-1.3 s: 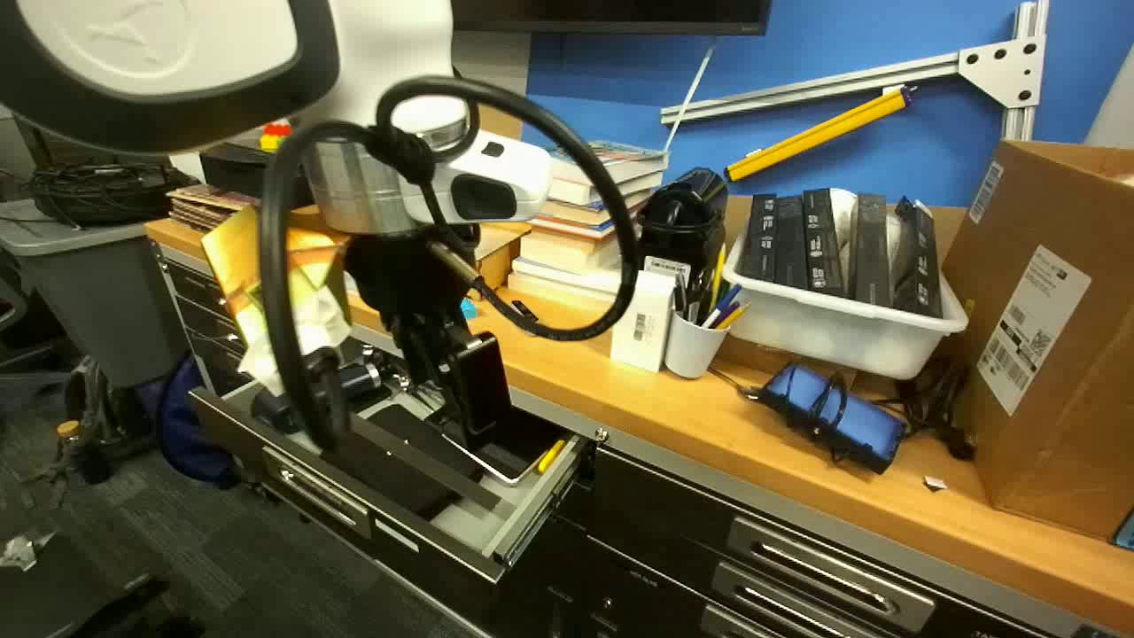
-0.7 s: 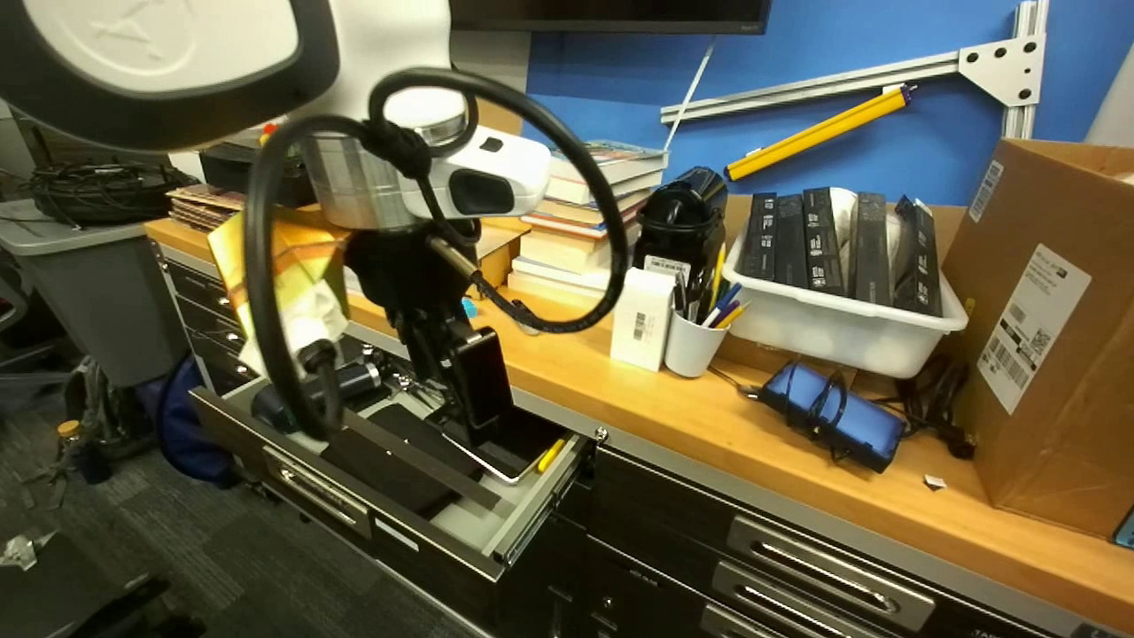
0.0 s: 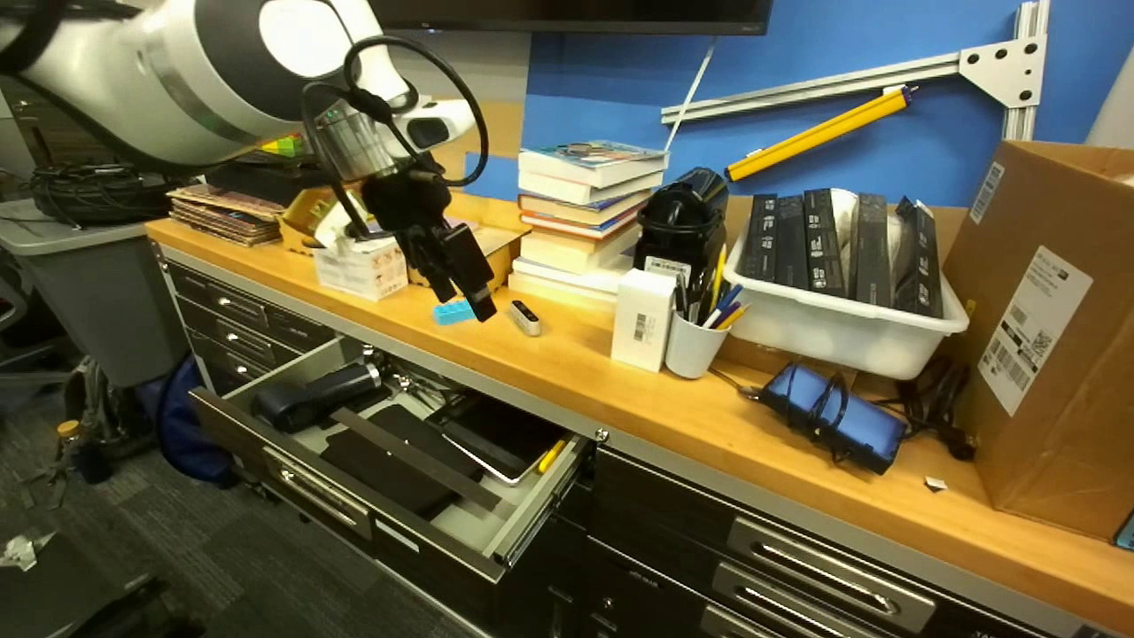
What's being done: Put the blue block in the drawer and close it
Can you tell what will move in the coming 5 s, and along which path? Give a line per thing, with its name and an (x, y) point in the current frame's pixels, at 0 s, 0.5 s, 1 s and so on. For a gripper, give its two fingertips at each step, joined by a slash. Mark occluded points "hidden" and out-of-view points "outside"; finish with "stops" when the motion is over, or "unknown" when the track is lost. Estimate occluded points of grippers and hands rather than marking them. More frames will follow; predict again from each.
blue block: (455, 312) (455, 312) (455, 312) (456, 312) (459, 314) (438, 385) (418, 455) (408, 485) (408, 485) (409, 484) (423, 471)
gripper: (488, 316)/(450, 300) (458, 324)/(426, 309) (438, 315)/(409, 299) (450, 314)/(426, 298) (467, 316)/(457, 309) (471, 342)/(461, 337) (435, 461)/(424, 453) (415, 493)/(400, 477) (415, 526)/(388, 494) (380, 581)/(342, 537) (381, 552)/(365, 538)

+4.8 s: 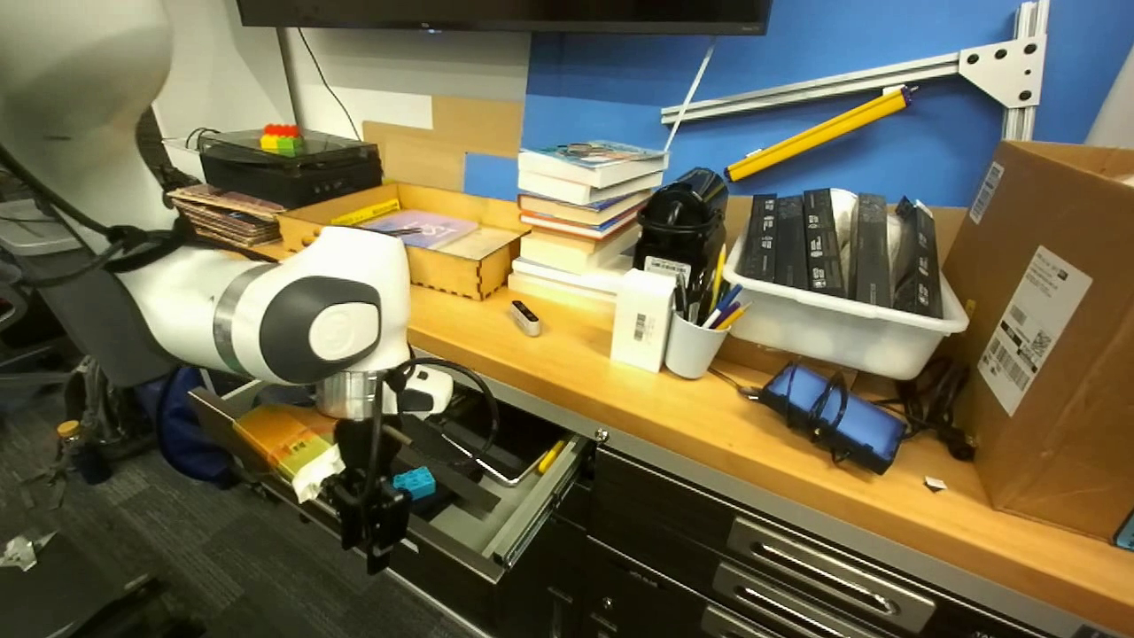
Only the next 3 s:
blue block: (409, 484) (444, 452) hidden hidden hidden hidden hidden
black drawer with metal handle: (390, 464) (426, 449) (441, 440) (454, 431) (466, 424) stops
gripper: (378, 568)/(351, 544) (399, 507)/(397, 505) (454, 451)/(454, 451) (475, 426)/(475, 425) (480, 427)/(477, 418) (437, 430)/(418, 408) (357, 400)/(322, 386)

